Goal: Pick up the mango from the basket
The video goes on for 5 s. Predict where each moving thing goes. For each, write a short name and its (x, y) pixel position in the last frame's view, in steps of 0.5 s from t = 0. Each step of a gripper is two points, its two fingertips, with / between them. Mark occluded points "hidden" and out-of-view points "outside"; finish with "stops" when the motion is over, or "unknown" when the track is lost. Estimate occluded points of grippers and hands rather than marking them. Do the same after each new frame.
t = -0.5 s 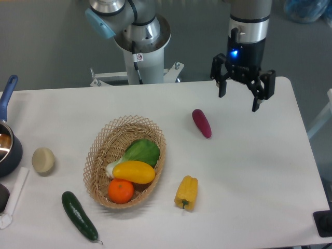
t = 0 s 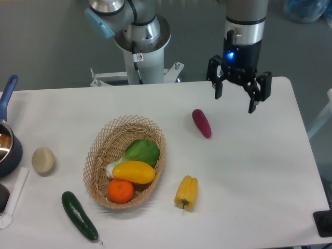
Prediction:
gripper: (254, 109)/(222, 97) (241, 106)/(211, 94) (228, 117)/(196, 107) (198, 154)/(169, 140) (167, 170)/(149, 149) (147, 175)/(134, 152) (145, 181)/(132, 157) (144, 185)/(131, 161) (143, 186)/(130, 163) (140, 181)/(133, 169) (140, 181)/(132, 170)

